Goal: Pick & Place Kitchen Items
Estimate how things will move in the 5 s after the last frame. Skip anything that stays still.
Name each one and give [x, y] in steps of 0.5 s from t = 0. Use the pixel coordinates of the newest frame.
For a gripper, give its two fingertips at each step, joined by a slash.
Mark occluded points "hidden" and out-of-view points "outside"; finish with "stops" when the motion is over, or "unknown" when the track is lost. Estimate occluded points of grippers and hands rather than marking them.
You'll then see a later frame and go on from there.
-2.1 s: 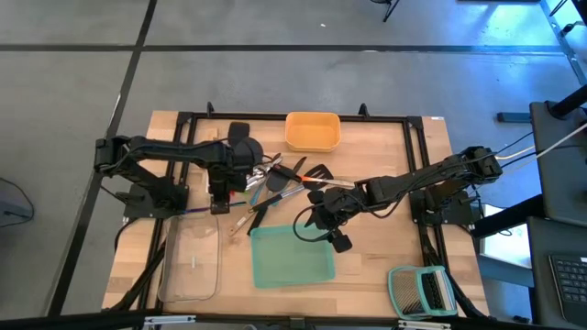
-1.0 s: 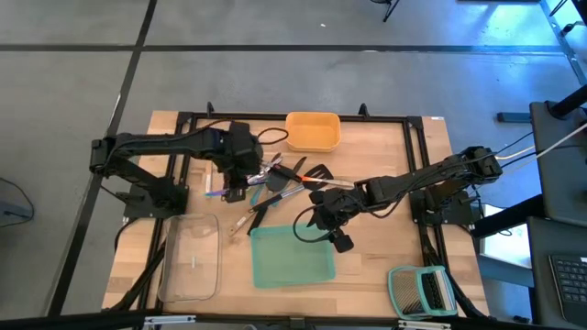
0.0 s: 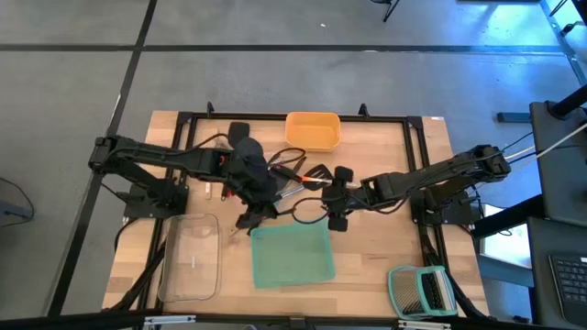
iridescent butter knife: [269, 217] [282, 239] [287, 237] [288, 244] [285, 251] [286, 253] [288, 255] stops
robot's left gripper: [277, 216]/[277, 217] [291, 238]/[291, 240] [299, 230]/[299, 231] [297, 244]/[298, 245] [294, 248]/[294, 249] [294, 246]/[294, 251] [298, 240]/[298, 247] [297, 184]/[299, 191] [283, 157]/[286, 164] [292, 141]/[296, 147] [294, 148]/[297, 154]
robot's right gripper: [323, 206]/[325, 191] [330, 202]/[334, 188] [335, 221]/[336, 206] [336, 225]/[335, 210] [335, 223]/[335, 208] [335, 223]/[335, 208] [335, 223]/[335, 208] [328, 209]/[328, 193] [317, 179]/[314, 162] [307, 212]/[303, 197] [313, 220]/[308, 205]

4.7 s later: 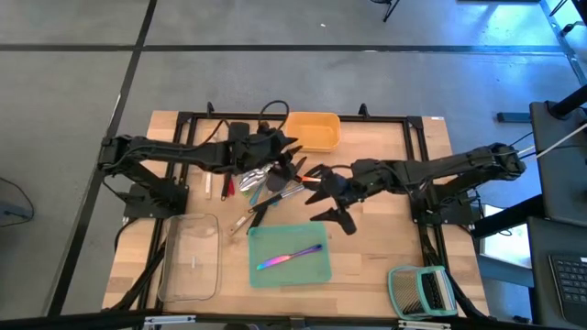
robot's left gripper: [298, 139]/[302, 145] [282, 164]/[285, 170] [269, 187]/[272, 193] [273, 187]/[275, 193] [280, 170]/[281, 177] [280, 173]/[281, 176] [272, 162]/[271, 165] [258, 161]/[257, 163] [252, 170]/[252, 172] [251, 178]/[251, 180] [249, 188]/[249, 189]
robot's right gripper: [311, 221]/[306, 206] [317, 213]/[312, 198] [322, 197]/[318, 181] [326, 178]/[323, 164] [325, 173]/[322, 159] [319, 152]/[323, 139] [300, 157]/[300, 143] [292, 163]/[294, 150] [289, 166]/[290, 153] [284, 161]/[287, 148] [282, 161]/[286, 150]

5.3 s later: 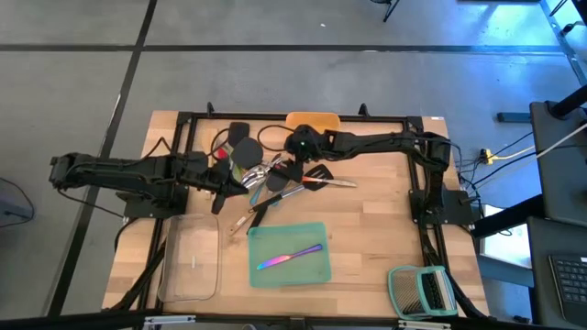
large round black spatula: [263, 161] [263, 161] [263, 161] [263, 162] [263, 162] [262, 162] [260, 155] [257, 148] [249, 146] [242, 159] [250, 134]
robot's left gripper: [249, 191]/[249, 192] [249, 191]/[249, 192] [249, 191]/[249, 192] [249, 191]/[249, 192] [249, 191]/[249, 192] [249, 191]/[249, 192] [249, 196]/[249, 197] [248, 206]/[248, 207] [245, 217]/[244, 218] [244, 221]/[243, 223] [234, 238]/[233, 239]
robot's right gripper: [283, 162]/[288, 151] [285, 170]/[289, 159] [282, 176]/[285, 164] [281, 178]/[285, 167] [281, 176]/[284, 167] [282, 173]/[285, 168] [280, 171]/[282, 167] [276, 161]/[278, 155] [273, 159]/[275, 152] [274, 173]/[275, 165] [281, 151]/[284, 143]

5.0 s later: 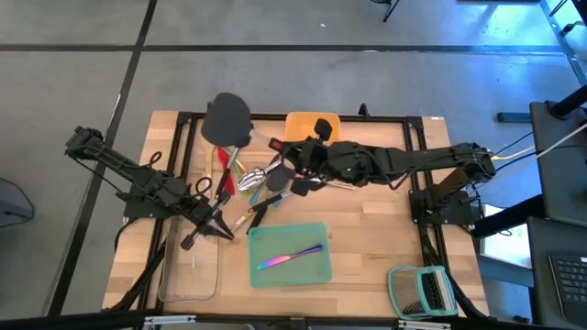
large round black spatula: [250, 134] [260, 152] [272, 185] [285, 201] [275, 198] [258, 198] [256, 197] [256, 196] [252, 194] [248, 190] [244, 187]
robot's left gripper: [234, 238]/[233, 239] [238, 232]/[237, 234] [242, 225]/[241, 226] [250, 218]/[250, 220] [258, 207]/[257, 209] [270, 195]/[267, 211] [267, 190]/[264, 210] [279, 190]/[275, 209] [286, 188]/[283, 207] [286, 194]/[284, 203] [274, 185]/[274, 194]
robot's right gripper: [281, 151]/[284, 143] [287, 160]/[290, 151] [318, 201]/[319, 191] [311, 226]/[310, 216] [298, 204]/[296, 195] [283, 212]/[282, 204] [282, 210]/[281, 201] [282, 210]/[281, 202] [281, 208]/[281, 199] [281, 209]/[281, 198] [279, 211]/[279, 194]

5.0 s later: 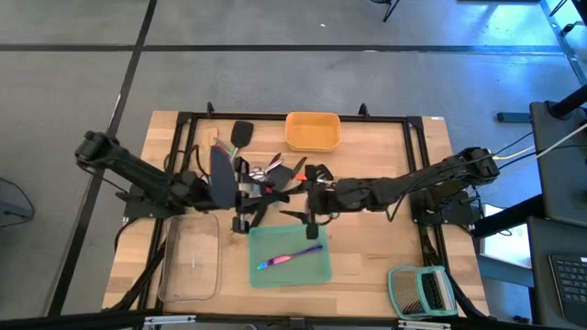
large round black spatula: [244, 187] [248, 184] [228, 213] [216, 242] [199, 252] [185, 258] [185, 264] [197, 267] [201, 266] [205, 266] [206, 265]
clear plastic container: [190, 258] [190, 258] [190, 258] [190, 258] [190, 258] [190, 258] [192, 257] [198, 256] [203, 258] [208, 259] [208, 259]
robot's left gripper: [274, 185]/[274, 194] [259, 200]/[261, 204] [227, 236]/[232, 235] [214, 268]/[221, 268] [195, 281]/[202, 282] [169, 282]/[177, 284] [171, 290]/[179, 292] [189, 286]/[197, 288] [194, 284]/[202, 286] [201, 288]/[215, 289] [218, 283]/[223, 284]
robot's right gripper: [279, 211]/[279, 194] [294, 177]/[298, 162] [312, 161]/[317, 147] [319, 150]/[325, 137] [315, 168]/[317, 154] [320, 188]/[320, 175] [324, 201]/[323, 187] stops

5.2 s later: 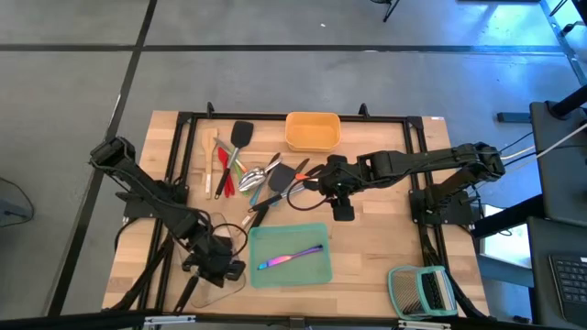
large round black spatula: [206, 265] [206, 264] [200, 260] [200, 260] [200, 260] [195, 261] [190, 262] stops
clear plastic container: [208, 259] [208, 259] [204, 260] [204, 260] [203, 260] [200, 260] stops
robot's left gripper: [224, 286]/[224, 286] [250, 270]/[250, 270] [228, 278]/[228, 278] [249, 249]/[249, 249] [243, 258]/[243, 258] [233, 272]/[233, 273] [249, 220]/[249, 220] [255, 166]/[258, 169] [255, 159]/[261, 167] [252, 165]/[258, 173] [254, 167]/[261, 175]
robot's right gripper: [326, 202]/[325, 188] [328, 200]/[327, 186] [328, 200]/[327, 186] [325, 203]/[323, 189] [339, 228]/[334, 212] [358, 244]/[350, 228] [361, 250]/[352, 234] [362, 250]/[353, 234] [359, 244]/[352, 228] stops

